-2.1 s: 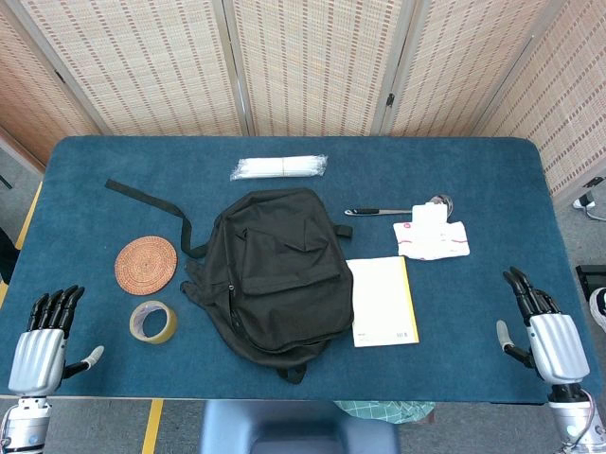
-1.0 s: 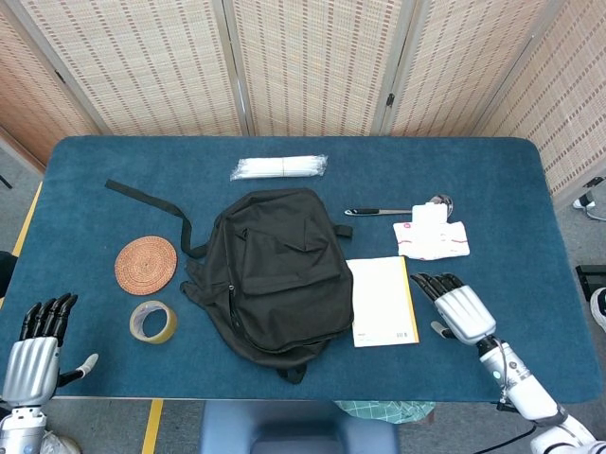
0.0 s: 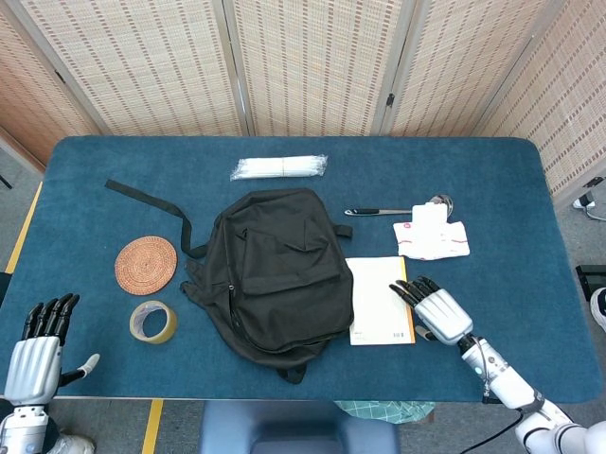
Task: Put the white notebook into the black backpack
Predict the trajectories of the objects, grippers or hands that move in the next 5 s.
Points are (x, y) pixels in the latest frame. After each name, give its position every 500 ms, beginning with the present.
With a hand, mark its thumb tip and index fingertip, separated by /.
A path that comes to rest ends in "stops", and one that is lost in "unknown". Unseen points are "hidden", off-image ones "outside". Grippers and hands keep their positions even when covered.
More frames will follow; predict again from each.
white notebook: (379, 301) (373, 297) (367, 289) (367, 291) (365, 290) (366, 288) (375, 284) (406, 265) (443, 241) (453, 239) (456, 240)
left hand: (98, 355)/(79, 295) (97, 355)/(77, 296) (96, 356)/(76, 297) (97, 357)/(77, 297) (96, 358)/(75, 298) (97, 356)/(76, 296) (106, 348)/(90, 288) (140, 336)/(141, 278) (199, 341)/(222, 291) (251, 359)/(277, 314) (273, 350)/(291, 313)
right hand: (415, 327)/(389, 286) (405, 325)/(380, 290) (394, 319)/(372, 286) (389, 323)/(369, 298) (382, 321)/(361, 299) (382, 318)/(369, 305) (393, 309)/(383, 298) (428, 294)/(420, 277) (467, 282)/(461, 259) (476, 280)/(472, 257) (478, 280)/(473, 257)

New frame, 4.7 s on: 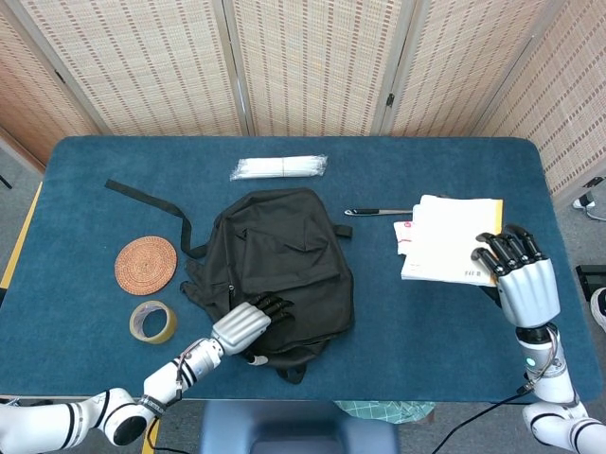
white notebook: (454, 240) (457, 240) (447, 250) (410, 282) (347, 319) (297, 333) (281, 312) (283, 291) (290, 280) (296, 271) (294, 273)
left hand: (267, 359)/(290, 315) (276, 344)/(292, 311) (275, 321)/(286, 301) (270, 286)/(277, 271) (266, 258)/(271, 243) (264, 242)/(268, 226) (262, 240)/(266, 222) (260, 242)/(262, 223) (258, 244)/(260, 224) (257, 243)/(259, 224) (255, 240)/(256, 220)
right hand: (477, 280)/(472, 257) (478, 279)/(474, 257) (472, 289)/(465, 267) (446, 321)/(432, 297) (387, 346)/(370, 328) (333, 350)/(316, 338) (306, 328)/(292, 318) (302, 308)/(289, 296) (307, 297)/(293, 280) (315, 292)/(294, 260) (324, 297)/(294, 256)

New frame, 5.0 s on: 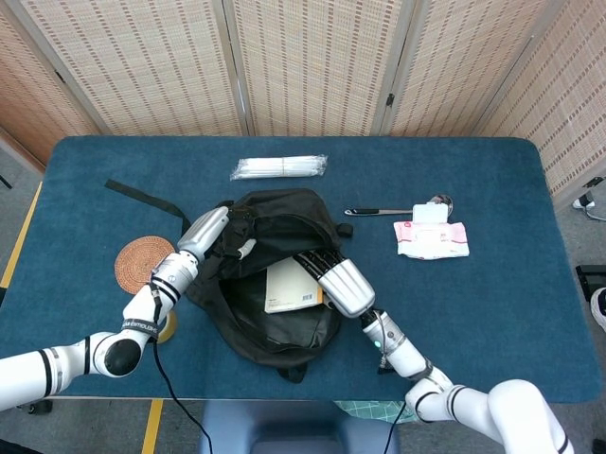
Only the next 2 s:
left hand: (255, 240)/(256, 220) (255, 264)/(262, 230) (231, 273)/(239, 231) (159, 279)/(158, 238) (104, 300)/(97, 258)
right hand: (324, 297)/(294, 256) (378, 309)/(355, 262) (432, 313)/(417, 260) (477, 315)/(477, 255) (499, 324)/(508, 259)

